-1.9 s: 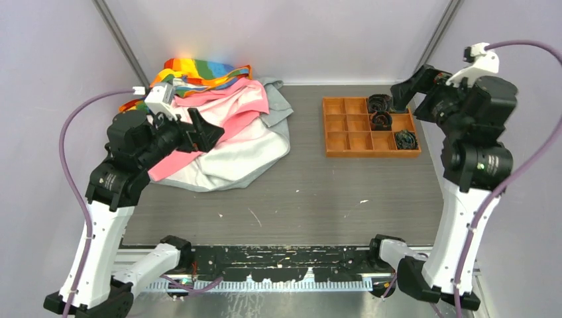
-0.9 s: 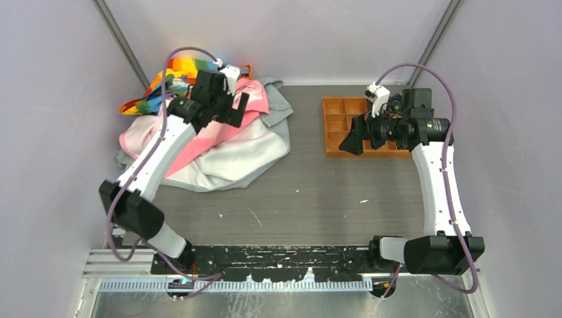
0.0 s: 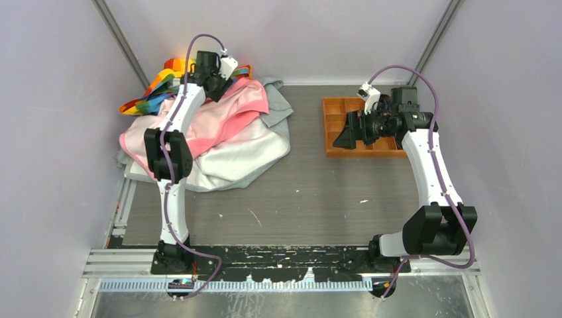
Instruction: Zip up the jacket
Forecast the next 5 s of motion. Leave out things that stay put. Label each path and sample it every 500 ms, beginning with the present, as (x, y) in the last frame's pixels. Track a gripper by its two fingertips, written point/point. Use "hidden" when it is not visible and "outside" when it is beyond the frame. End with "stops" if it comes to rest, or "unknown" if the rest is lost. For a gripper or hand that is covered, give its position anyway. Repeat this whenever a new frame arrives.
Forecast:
rainbow striped jacket: (186, 85) (186, 85) (186, 85) (186, 85) (189, 79) (194, 68) (198, 58) (197, 55) (266, 95) (297, 126) (294, 150)
pink garment: (197, 125) (197, 125) (197, 125) (197, 125) (197, 125) (198, 125) (198, 126) (198, 126) (193, 131) (181, 130) (179, 131)
grey garment with white lining: (224, 148) (224, 148) (224, 148) (224, 148) (224, 148) (224, 148) (224, 148) (224, 148) (224, 148) (218, 142) (214, 137)
robot's left gripper: (206, 87)/(218, 96) (201, 79)/(216, 89) (207, 78)/(223, 88) (210, 80)/(219, 86) (212, 69)/(213, 69) (195, 7)/(196, 7) outside outside outside (342, 37)/(343, 38) (329, 145)/(332, 146)
robot's right gripper: (334, 144)/(350, 138) (334, 145)/(350, 139) (334, 145)/(350, 139) (334, 145)/(349, 139) (334, 144)/(349, 139) (334, 144)/(350, 139) (333, 143)/(348, 137) (322, 141)/(335, 133) (277, 109)/(287, 99) (285, 107)/(285, 106) (352, 117)/(353, 117)

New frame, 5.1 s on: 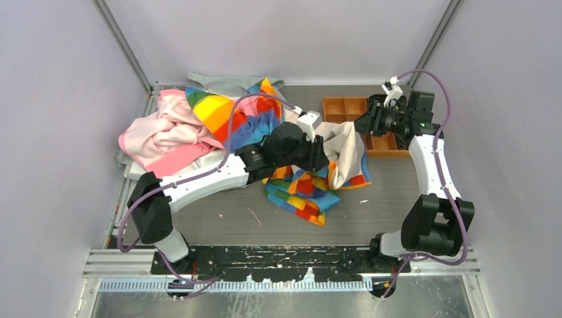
rainbow striped jacket: (292, 156) (298, 158) (299, 158) (299, 158) (299, 158) (299, 158) (299, 158) (299, 158) (302, 162) (300, 167) (294, 169)
robot's left gripper: (321, 158)/(329, 162) (256, 159)/(282, 171) (246, 160)/(269, 160) (262, 145)/(283, 141) (267, 139)/(283, 140) (269, 137)/(279, 140) (268, 138)/(270, 139) (279, 120)/(280, 120) (285, 127)/(286, 127) (252, 188)/(252, 188) (228, 195)/(232, 196)
robot's right gripper: (348, 126)/(353, 126) (344, 143)/(354, 141) stops

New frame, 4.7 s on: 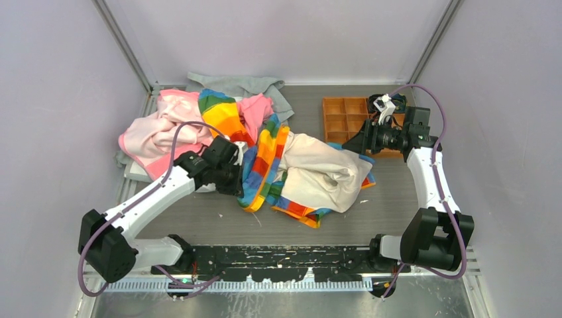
robot's left gripper: (242, 195)/(243, 196) (221, 177)/(236, 179) (263, 127)/(284, 131) (259, 129)/(277, 139) (263, 133)/(275, 137) (271, 141)/(272, 141) (269, 124)/(270, 125) (272, 121)/(272, 121) (267, 128)/(267, 129) (266, 136)/(266, 137) (273, 124)/(273, 125)
robot's right gripper: (343, 145)/(353, 143) (342, 146)/(351, 144) (341, 147)/(351, 145) (341, 149)/(351, 146) (341, 149)/(351, 147) (341, 150)/(351, 147) (341, 150)/(352, 147) (338, 153)/(350, 142) (330, 161)/(332, 136) (317, 173)/(313, 145) (314, 167)/(312, 140)

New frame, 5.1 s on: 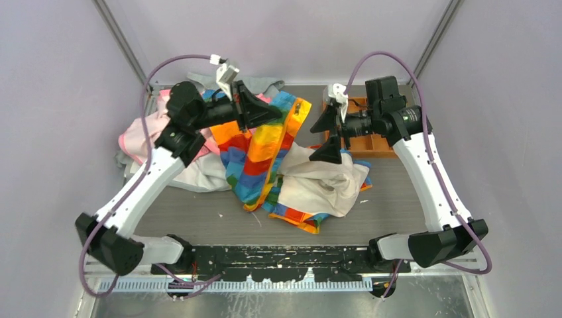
rainbow striped jacket: (286, 164) (292, 161) (298, 159) (299, 160) (302, 160) (299, 160) (280, 162) (280, 161) (285, 164) (293, 156) (303, 140)
robot's left gripper: (282, 113)/(282, 113) (313, 100)/(314, 100) (285, 99)/(294, 101) (246, 187)/(260, 186) (251, 195)/(267, 196) (262, 188)/(263, 188) (252, 122)/(253, 123) (281, 110)/(282, 111) (293, 115)/(293, 116) (261, 117)/(274, 132) (250, 174)/(264, 182)
robot's right gripper: (309, 157)/(310, 131) (299, 125)/(302, 123) (320, 111)/(320, 111) (338, 113)/(338, 113) (345, 117)/(345, 118) (350, 119)/(351, 120) (363, 99)/(381, 98) (307, 122)/(313, 99) (281, 139)/(281, 125) (296, 120)/(296, 119) (317, 92)/(318, 91)

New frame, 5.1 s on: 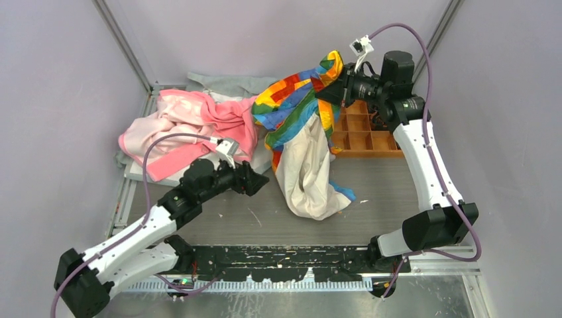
rainbow striped jacket: (306, 136) (307, 135) (310, 110) (314, 127) (304, 161) (305, 160) stops
robot's left gripper: (254, 171)/(268, 178) (280, 144)/(283, 145) (266, 93)/(267, 94) (245, 75)/(246, 76) (252, 105)/(253, 105) (275, 86)/(276, 86) (249, 88)/(276, 92) (233, 176)/(251, 177) (235, 192)/(249, 186) (245, 189)/(253, 187) (242, 187)/(252, 186)
robot's right gripper: (317, 94)/(318, 93) (319, 96)/(320, 96) (335, 70)/(336, 69) (348, 76)/(349, 74) (332, 109)/(333, 109) (334, 96)/(344, 97) (356, 90)/(379, 92) (332, 153)/(342, 146) (334, 154)/(344, 146) stops

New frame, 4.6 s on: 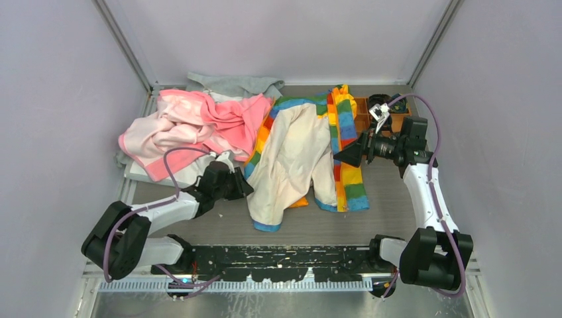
robot's left gripper: (247, 190)/(252, 189) (241, 187)/(251, 186) (247, 184)/(248, 184) (294, 183)/(297, 185) (283, 187)/(302, 206) (265, 167)/(286, 170) (275, 129)/(287, 123) (278, 128)/(287, 123) (273, 131)/(284, 127) (277, 124)/(286, 120) (279, 125)/(286, 122)

